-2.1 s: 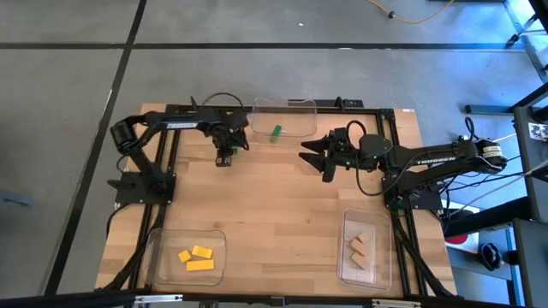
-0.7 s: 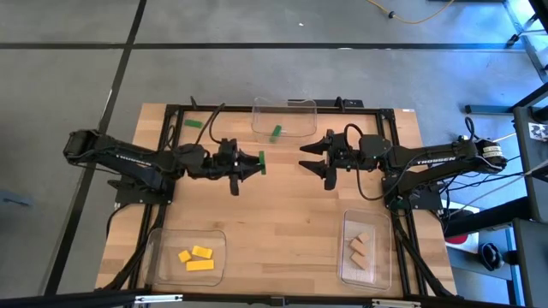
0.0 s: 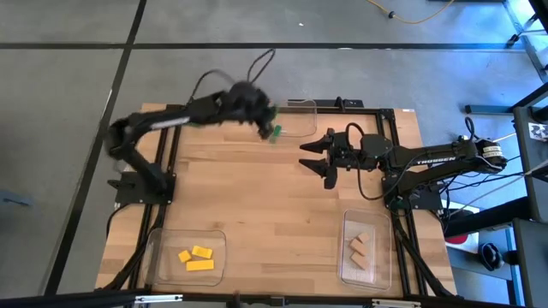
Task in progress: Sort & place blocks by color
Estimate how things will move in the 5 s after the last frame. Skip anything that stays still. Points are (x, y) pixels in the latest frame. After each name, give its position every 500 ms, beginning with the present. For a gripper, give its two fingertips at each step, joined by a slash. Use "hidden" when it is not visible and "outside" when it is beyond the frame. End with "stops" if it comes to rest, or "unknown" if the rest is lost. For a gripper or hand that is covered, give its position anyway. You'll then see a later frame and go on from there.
green block: (274, 112) hidden hidden (270, 127) stops
robot's left gripper: (272, 115)/(274, 119) (271, 119)/(274, 122) (270, 119)/(275, 125) (273, 105)/(279, 112) (264, 133)/(266, 144) (251, 152)/(252, 163) (251, 150)/(252, 161) (210, 120)/(221, 121) (194, 124)/(200, 122) (193, 124)/(193, 124) (197, 120)/(197, 120)
robot's right gripper: (299, 160)/(300, 147) (299, 159)/(301, 146) (299, 158)/(301, 146) (299, 159)/(301, 146) (299, 159)/(301, 146) (299, 160)/(301, 146) (299, 160)/(301, 146) (299, 160)/(301, 146) (299, 158)/(301, 145) (300, 150)/(304, 137) (300, 149)/(304, 137)

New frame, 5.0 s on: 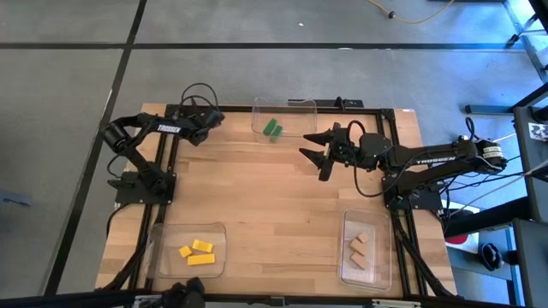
green block: hidden hidden hidden hidden (258, 189) (263, 197) (263, 197) (260, 183) (257, 170) (259, 154) (267, 137)
robot's left gripper: (197, 120)/(197, 120) (195, 128)/(195, 128) (210, 134)/(210, 134) (231, 154)/(231, 154) (249, 198)/(249, 198) (260, 202)/(260, 203) (264, 185)/(262, 196) (263, 191)/(261, 202) (258, 191)/(257, 195) (259, 147)/(261, 151) (264, 145)/(265, 149)

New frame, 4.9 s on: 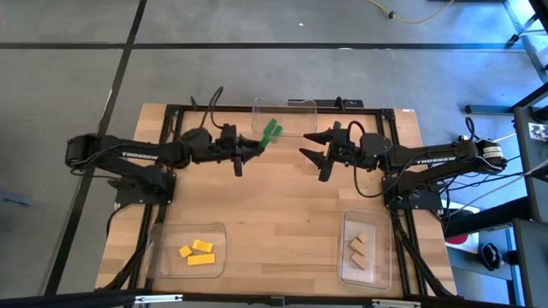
green block: (266, 139) (271, 128) (283, 114) (282, 119) (281, 124) (279, 129) stops
robot's left gripper: (264, 145)/(264, 148) (268, 136)/(269, 139) (284, 113)/(287, 115) (278, 124)/(281, 126) (275, 116)/(281, 121) (280, 113)/(284, 120) (251, 138)/(251, 147) (243, 146)/(242, 155) (244, 147)/(242, 156) (239, 160)/(236, 166) (212, 159)/(212, 159)
robot's right gripper: (300, 149)/(304, 136) (300, 148)/(304, 136) (300, 147)/(304, 134) (300, 147)/(304, 134) (300, 147)/(304, 134) (300, 146)/(304, 134) (300, 157)/(301, 144) (301, 169)/(299, 156) stops

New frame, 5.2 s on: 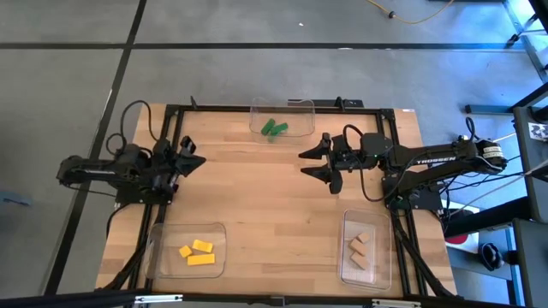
robot's left gripper: (207, 160)/(206, 160) (207, 164)/(207, 164) (218, 180)/(218, 180) stops
robot's right gripper: (301, 169)/(299, 156) (301, 170)/(299, 156) (301, 170)/(299, 157) (301, 170)/(299, 157) (301, 171)/(299, 155) (322, 183)/(318, 170) (342, 176)/(342, 176) (345, 175)/(345, 175) (340, 178)/(340, 178) stops

